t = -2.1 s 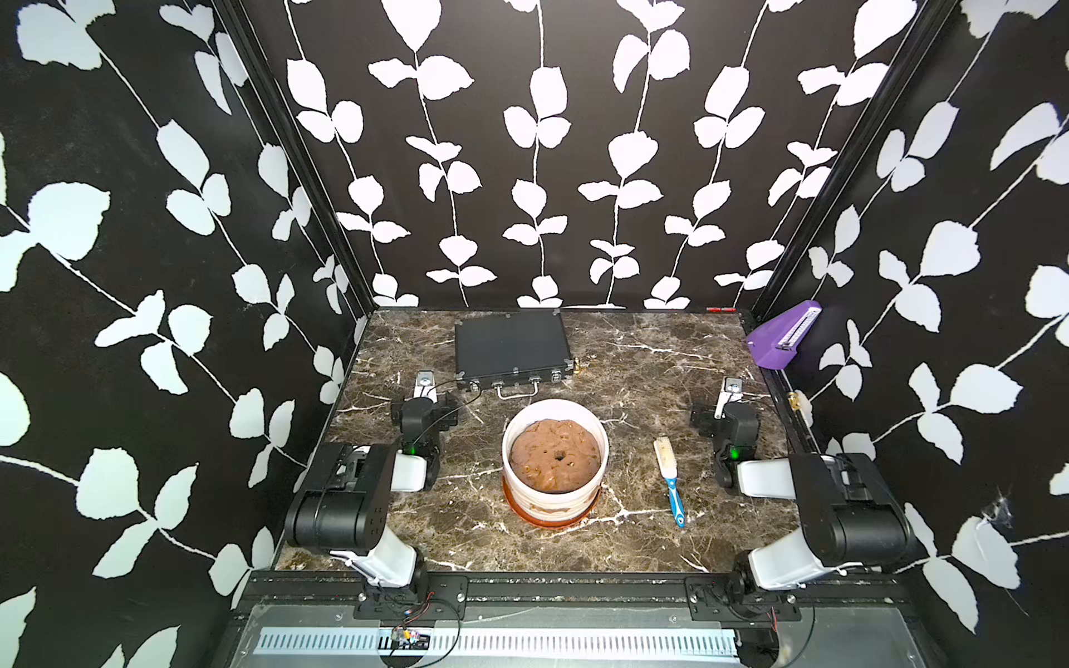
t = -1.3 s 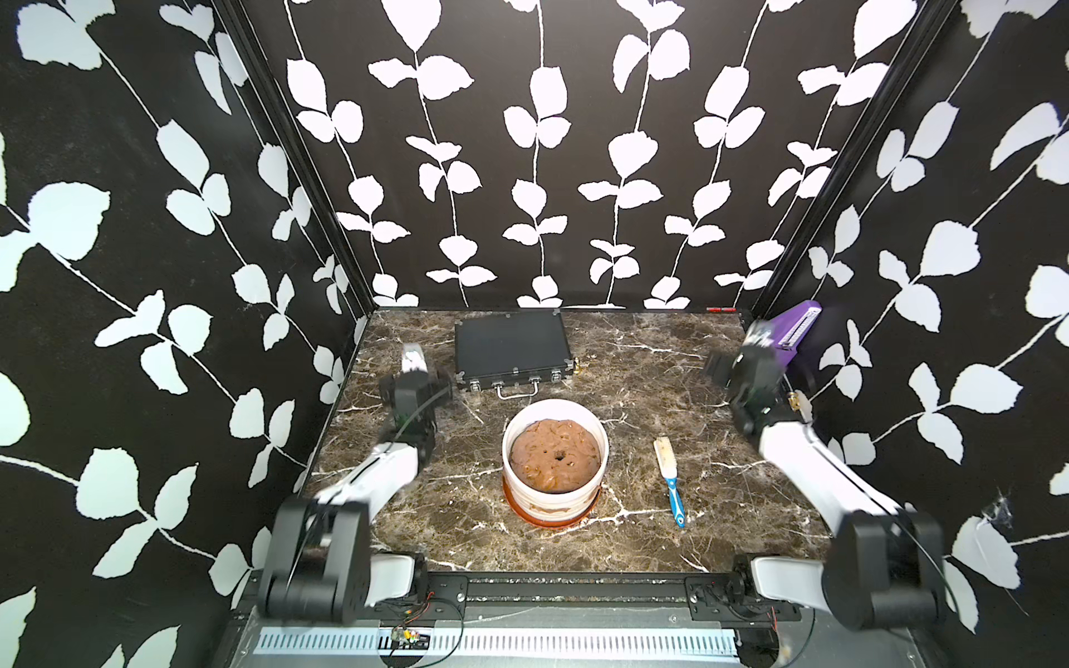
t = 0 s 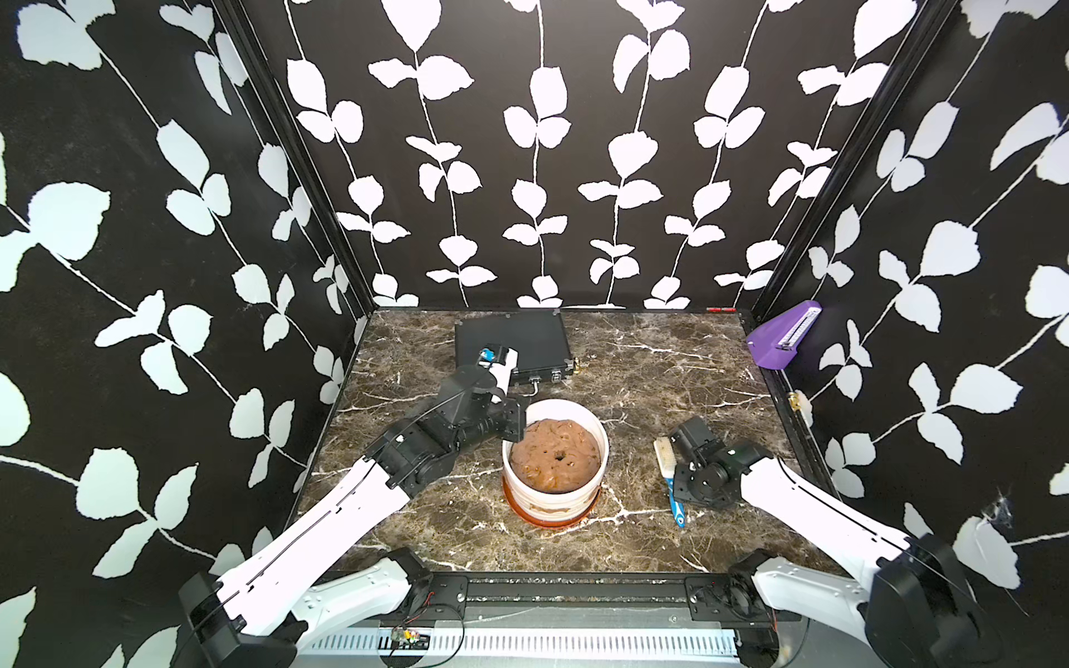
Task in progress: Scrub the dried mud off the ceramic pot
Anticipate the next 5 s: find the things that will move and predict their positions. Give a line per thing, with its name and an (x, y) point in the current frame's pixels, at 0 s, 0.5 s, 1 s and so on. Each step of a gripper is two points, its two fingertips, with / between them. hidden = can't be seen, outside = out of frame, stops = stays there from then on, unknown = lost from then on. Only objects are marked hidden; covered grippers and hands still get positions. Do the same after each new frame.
blue-handled scrub brush: (670, 478) (671, 478) (669, 472) (671, 434) (648, 411) (619, 395) (596, 382) (594, 376) (584, 364) stops
left gripper: (519, 417)/(523, 434) (548, 424)/(550, 439) (553, 421)/(555, 436) (572, 414)/(571, 428) (582, 408)/(580, 422) (589, 402)/(586, 417) (596, 396)/(593, 409) (599, 387)/(600, 394) (591, 374)/(593, 381) stops
right gripper: (671, 486)/(690, 489) (668, 496)/(681, 496) (665, 489)/(676, 489) (665, 456)/(673, 458) (644, 437)/(651, 442) (619, 423)/(622, 430) (599, 412)/(601, 422) (603, 408)/(605, 424) (602, 396)/(605, 413) (595, 397)/(599, 410) (592, 397)/(595, 407)

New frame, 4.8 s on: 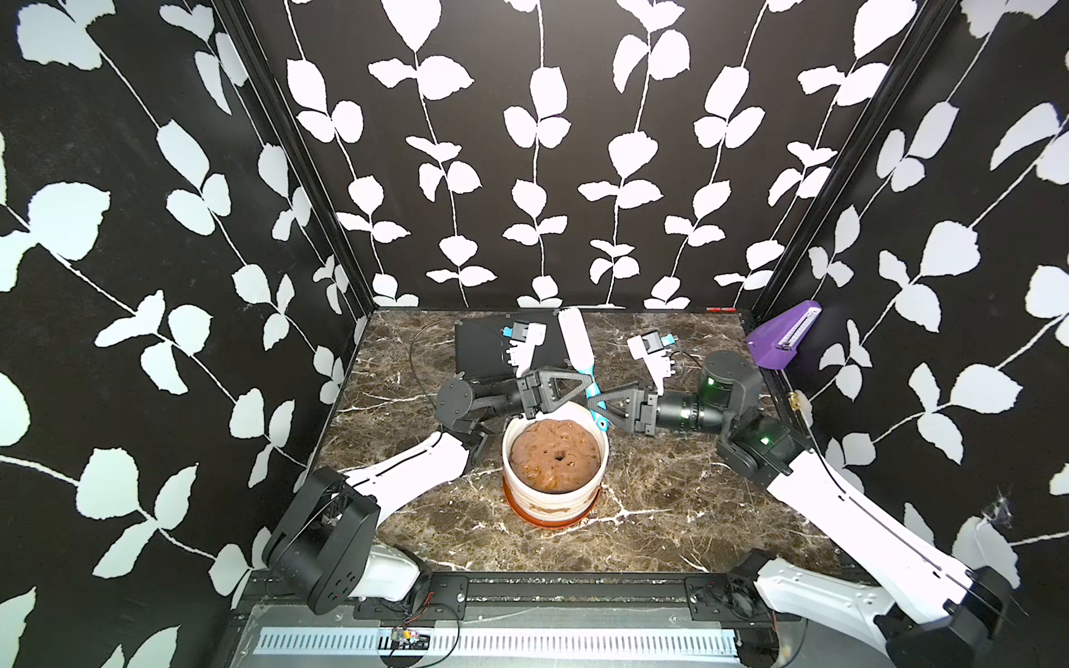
blue-handled scrub brush: (583, 362) (586, 362) (589, 361) (645, 374) (676, 395) (667, 385) (675, 378) (695, 391) (696, 403) (682, 417) (676, 428)
left gripper: (590, 376)/(590, 382) (588, 380)/(587, 387) (587, 383)/(584, 392) (546, 400)/(540, 417) (515, 415)/(510, 436) (509, 410)/(505, 429) (505, 409)/(502, 428) (501, 424)/(496, 444) (494, 434)/(490, 454) (501, 429)/(495, 448) (516, 426)/(503, 443)
right gripper: (591, 397)/(595, 407) (594, 396)/(596, 405) (596, 394)/(598, 403) (645, 402)/(651, 407) (672, 420)/(680, 422) (664, 411)/(673, 412) (672, 407)/(682, 407) (686, 419)/(697, 420) (687, 429)/(697, 430) (677, 444)/(687, 444) (672, 455)/(683, 455)

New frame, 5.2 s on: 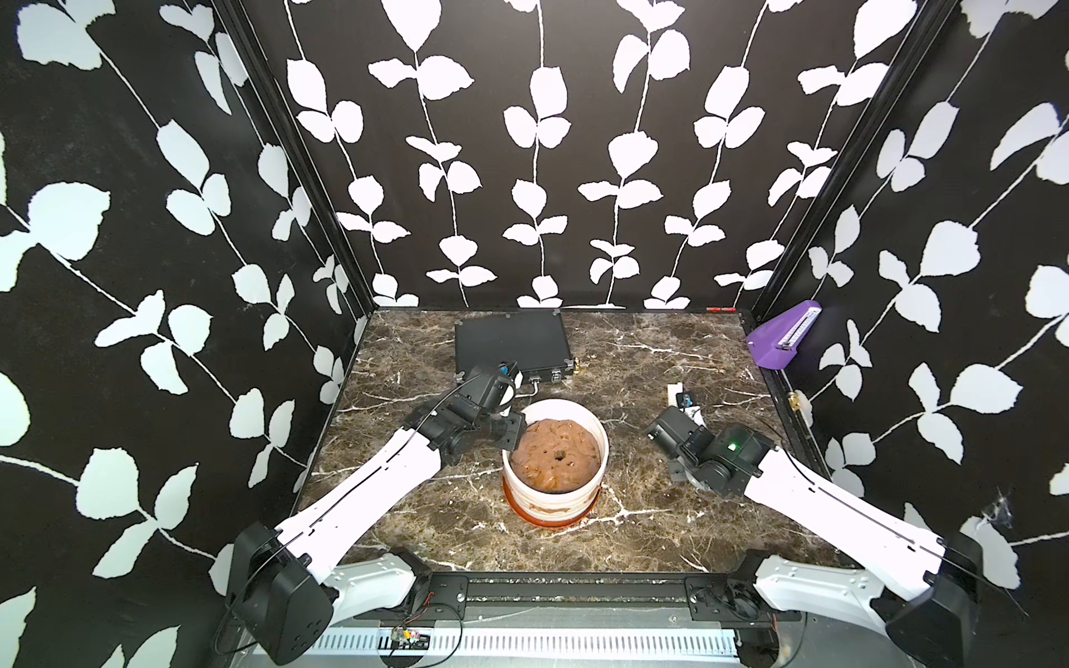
blue-handled scrub brush: (676, 431) (669, 434) (659, 440) (653, 443) (646, 451) (642, 456) (648, 452) (646, 455) (633, 463) stops
left gripper: (521, 428)/(506, 443) (525, 424)/(509, 428) stops
right gripper: (673, 458)/(683, 458) (668, 461)/(678, 460) (659, 466)/(669, 465) (655, 469)/(665, 467) (649, 474)/(659, 473) (645, 478)/(655, 476) (649, 477)/(659, 475) (647, 479)/(657, 478) (636, 484)/(646, 483) stops

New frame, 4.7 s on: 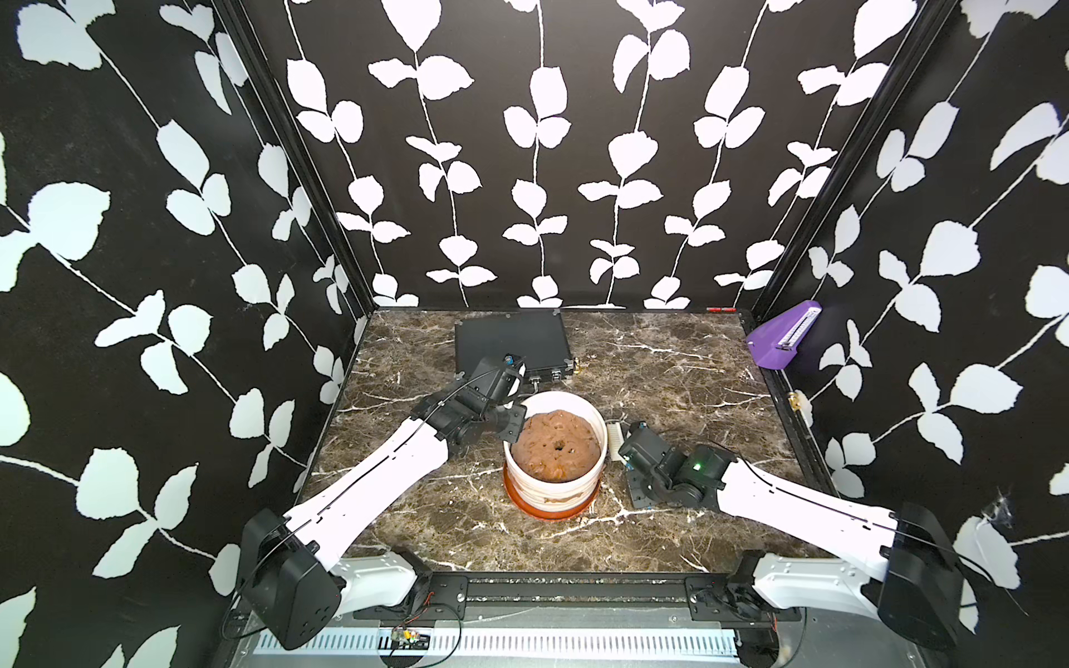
blue-handled scrub brush: (626, 463) (623, 463) (621, 463) (623, 461) (625, 459) (645, 459) (663, 461) (653, 453) stops
right gripper: (631, 484)/(641, 483) (628, 484)/(638, 483) (626, 484)/(636, 483) (630, 483)/(640, 479) (633, 481)/(643, 478) (650, 480)/(660, 478) (665, 479)/(675, 478) (658, 474)/(667, 471) (653, 470)/(661, 467) stops

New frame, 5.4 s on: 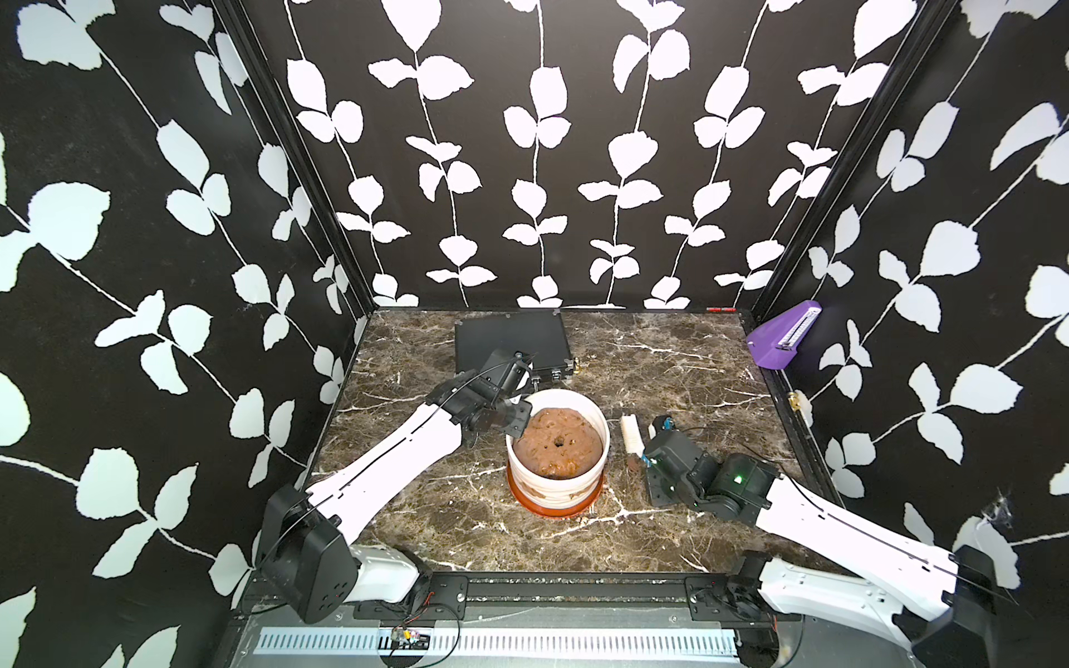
blue-handled scrub brush: (641, 456) (633, 468) (620, 469) (618, 463) (632, 448) (650, 452) (659, 463) (651, 450) (636, 458) (628, 462) (622, 464)
right gripper: (645, 479)/(655, 476) (638, 488)/(646, 484) (623, 488)/(633, 485) (624, 484)/(632, 480) (639, 472)/(647, 469) (656, 475)/(665, 472) (663, 484)/(673, 482) (652, 476)/(662, 475) (638, 482)/(648, 480) (628, 485)/(638, 484) (622, 487)/(632, 486)

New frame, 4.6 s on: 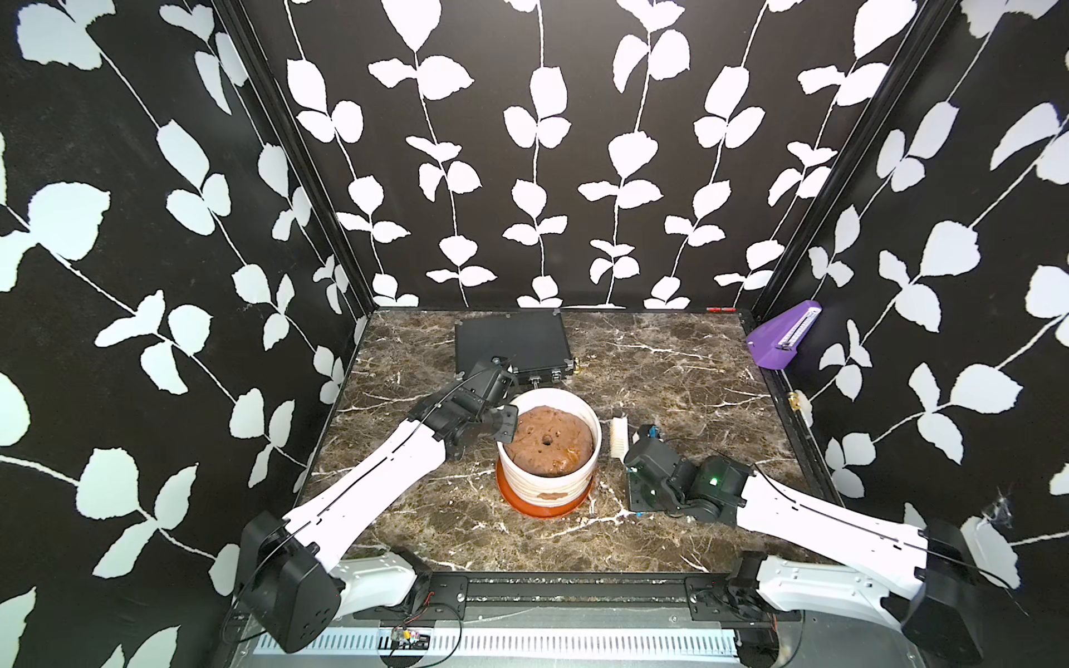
blue-handled scrub brush: (626, 463) (621, 464) (621, 465) (620, 467) (616, 469) (613, 474) (613, 476) (614, 471) (616, 465) (612, 473) (609, 479)
right gripper: (626, 486)/(636, 484) (621, 488)/(631, 486) (621, 489)/(631, 488) (621, 491)/(631, 490) (618, 493)/(628, 491) (616, 496)/(626, 493) (618, 497)/(628, 494) (619, 494)/(629, 490) (621, 490)/(631, 487) (615, 496)/(625, 494) (609, 500)/(619, 499)

